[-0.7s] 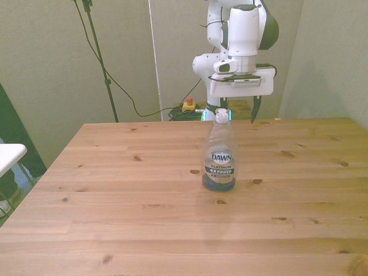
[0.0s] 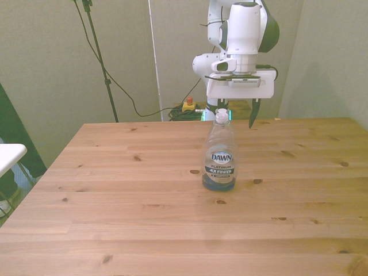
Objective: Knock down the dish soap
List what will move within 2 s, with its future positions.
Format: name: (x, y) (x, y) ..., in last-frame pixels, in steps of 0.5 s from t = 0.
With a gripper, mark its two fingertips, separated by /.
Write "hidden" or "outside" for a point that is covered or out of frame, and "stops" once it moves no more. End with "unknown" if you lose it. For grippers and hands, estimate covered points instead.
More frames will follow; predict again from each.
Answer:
clear Dawn dish soap bottle: (220, 154) (220, 154) (220, 157) (221, 194) (220, 228)
robot gripper: (221, 128)/(250, 128) (215, 134)/(235, 135) (217, 145)/(224, 146) (208, 165)/(210, 165) (193, 184)/(195, 184)

